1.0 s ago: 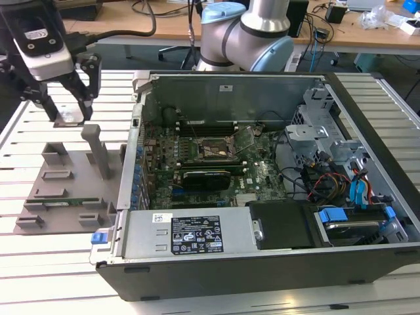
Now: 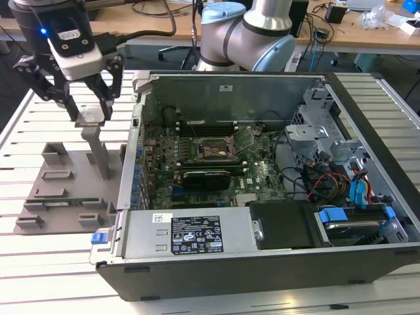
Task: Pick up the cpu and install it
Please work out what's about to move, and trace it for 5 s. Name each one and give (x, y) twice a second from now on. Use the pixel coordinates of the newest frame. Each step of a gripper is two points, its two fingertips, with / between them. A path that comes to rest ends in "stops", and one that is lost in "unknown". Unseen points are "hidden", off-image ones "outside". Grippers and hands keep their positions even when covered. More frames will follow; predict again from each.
square silver CPU: (90, 116) (104, 116) (117, 115) (131, 115) (145, 115) (156, 114) (170, 112) (182, 111) (192, 110) (201, 110) (210, 110)
gripper: (110, 120)/(81, 121) (123, 120)/(95, 121) (137, 119)/(110, 120) (150, 119)/(123, 120) (161, 119)/(134, 120) (172, 118)/(146, 119) (185, 116)/(160, 116) (196, 114)/(171, 115) (205, 113)/(181, 114) (215, 112)/(190, 113) (226, 111)/(202, 112)

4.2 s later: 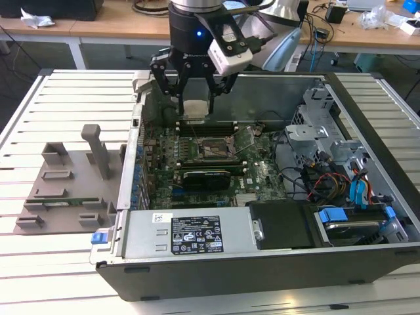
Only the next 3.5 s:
square silver CPU: (196, 110) (204, 110) (213, 111) (222, 111) (227, 112) (226, 113) stops
gripper: (210, 113)/(185, 114) (218, 112)/(194, 113) (228, 112)/(205, 112) (236, 113)/(213, 114) (237, 114)/(215, 115) (236, 116)/(214, 117) stops

